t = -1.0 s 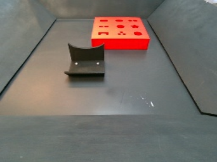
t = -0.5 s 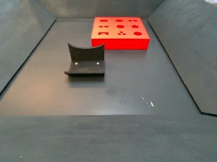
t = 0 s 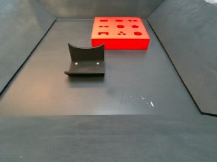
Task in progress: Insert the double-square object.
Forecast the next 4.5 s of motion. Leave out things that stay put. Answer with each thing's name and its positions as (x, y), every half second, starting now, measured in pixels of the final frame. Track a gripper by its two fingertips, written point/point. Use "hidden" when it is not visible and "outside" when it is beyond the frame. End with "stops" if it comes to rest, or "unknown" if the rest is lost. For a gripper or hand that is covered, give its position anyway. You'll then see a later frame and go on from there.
blue-grey two-pronged double-square peg: hidden hidden hidden (91, 1) (97, 3) (101, 5) (104, 8) (103, 9) (103, 12) (103, 18)
robot gripper: outside outside outside outside outside outside outside outside (96, 2)/(109, 2) (96, 12)/(109, 12)

